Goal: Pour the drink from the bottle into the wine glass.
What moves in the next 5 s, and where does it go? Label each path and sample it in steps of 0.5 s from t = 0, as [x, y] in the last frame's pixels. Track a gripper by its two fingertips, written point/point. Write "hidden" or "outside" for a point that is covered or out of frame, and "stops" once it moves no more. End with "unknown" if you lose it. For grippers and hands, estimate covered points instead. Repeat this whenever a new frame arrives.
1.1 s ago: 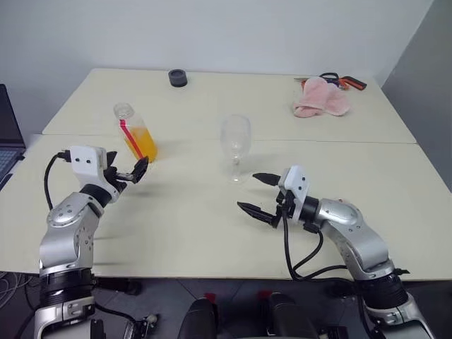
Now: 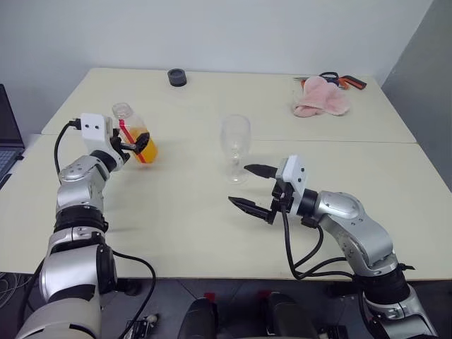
clear bottle of orange drink: [136, 135] [138, 135] [181, 109] [196, 105] [206, 100] [210, 93] [213, 92] [213, 89] [214, 87] [213, 86] [211, 83]
left gripper: [119, 129]/[149, 132] [123, 131]/[145, 132] [167, 103]/[190, 111] [189, 95]/[208, 109] [204, 88]/[212, 110] [213, 81]/[211, 106] [219, 83]/[213, 108] [220, 78]/[213, 105] [220, 75]/[213, 102] [219, 74]/[212, 102] [216, 71]/[209, 99]
right gripper: [228, 196]/[244, 167] [228, 195]/[244, 165] [245, 174]/[268, 148] [245, 160]/[269, 136] [248, 156]/[272, 131] [253, 153]/[278, 129] [254, 155]/[278, 131] [256, 157]/[280, 134] [261, 156]/[284, 132] [265, 159]/[288, 134] [266, 161]/[288, 135]

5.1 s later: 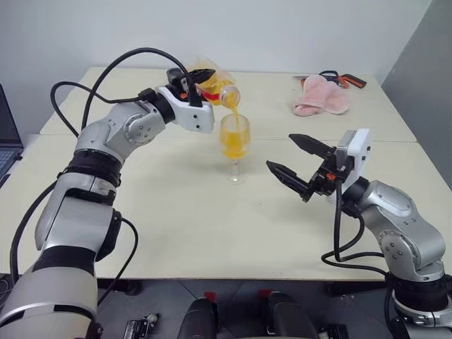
clear bottle of orange drink: [210, 82] [208, 81] [206, 82] [207, 80] [208, 80] [202, 78] [168, 95] [149, 144] [146, 146] [145, 147] [143, 148]
left gripper: [215, 71]/[208, 98] [213, 69]/[206, 96] [211, 70]/[204, 98] [212, 67]/[205, 95] [212, 66]/[208, 93] [200, 65]/[205, 87] [155, 92]/[178, 95] [133, 140]/[158, 141] [129, 145]/[158, 149] [126, 155]/[158, 160] [129, 173]/[161, 177]
right gripper: [266, 161]/[288, 135] [267, 165]/[288, 138] [267, 166]/[289, 140] [265, 168]/[287, 141] [265, 169]/[286, 143] [262, 173]/[282, 146] [252, 184]/[270, 153] [242, 203]/[255, 169] [241, 205]/[254, 170] [251, 202]/[267, 173] [291, 194]/[316, 183]

